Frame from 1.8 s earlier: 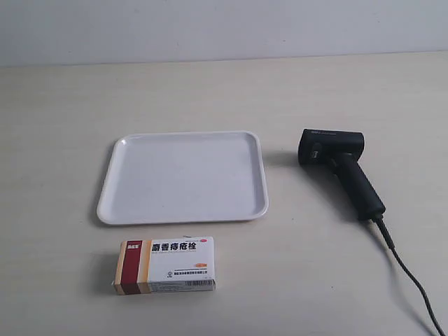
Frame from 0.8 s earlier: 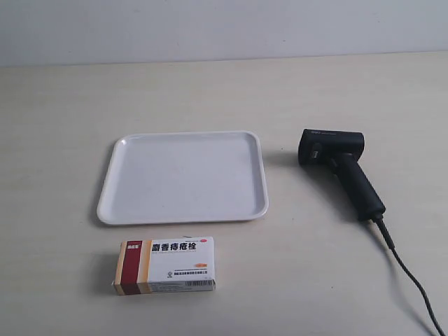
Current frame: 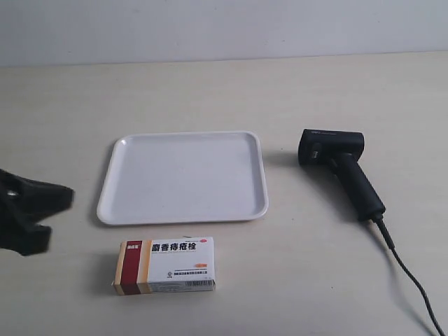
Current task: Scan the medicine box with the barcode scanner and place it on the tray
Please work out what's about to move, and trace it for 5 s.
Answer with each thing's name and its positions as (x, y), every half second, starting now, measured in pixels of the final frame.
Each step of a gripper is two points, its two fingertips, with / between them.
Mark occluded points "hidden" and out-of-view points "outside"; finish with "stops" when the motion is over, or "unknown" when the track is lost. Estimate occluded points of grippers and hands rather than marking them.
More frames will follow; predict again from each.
white and red medicine box: (165, 266) (165, 266) (165, 266) (163, 159) (162, 159) (163, 155) (163, 156) (164, 158) (166, 163) (168, 170) (168, 174)
robot's left gripper: (66, 196)/(66, 196) (145, 211)/(158, 288) (157, 241)/(157, 314) (159, 145)/(165, 189) (154, 146)/(154, 183) (156, 142)/(156, 180) (156, 143)/(156, 180) (158, 145)/(157, 183) (152, 157)/(157, 188) (155, 158)/(164, 187) (156, 144)/(171, 191)
robot's right gripper: outside outside outside outside outside (324, 154)/(370, 156) (320, 165)/(354, 163) (314, 157)/(349, 146) (325, 153)/(359, 147) (322, 165)/(356, 161) (313, 163)/(365, 158)

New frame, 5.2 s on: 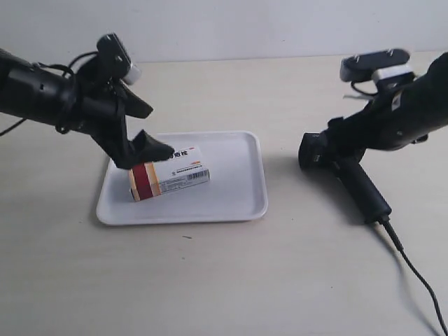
robot's left gripper: (150, 114)/(169, 154) (85, 52)/(88, 54) (47, 104)/(49, 106) (19, 98)/(22, 100) outside outside outside stops
robot's right gripper: (328, 136)/(375, 130) outside outside outside outside outside outside outside outside outside outside

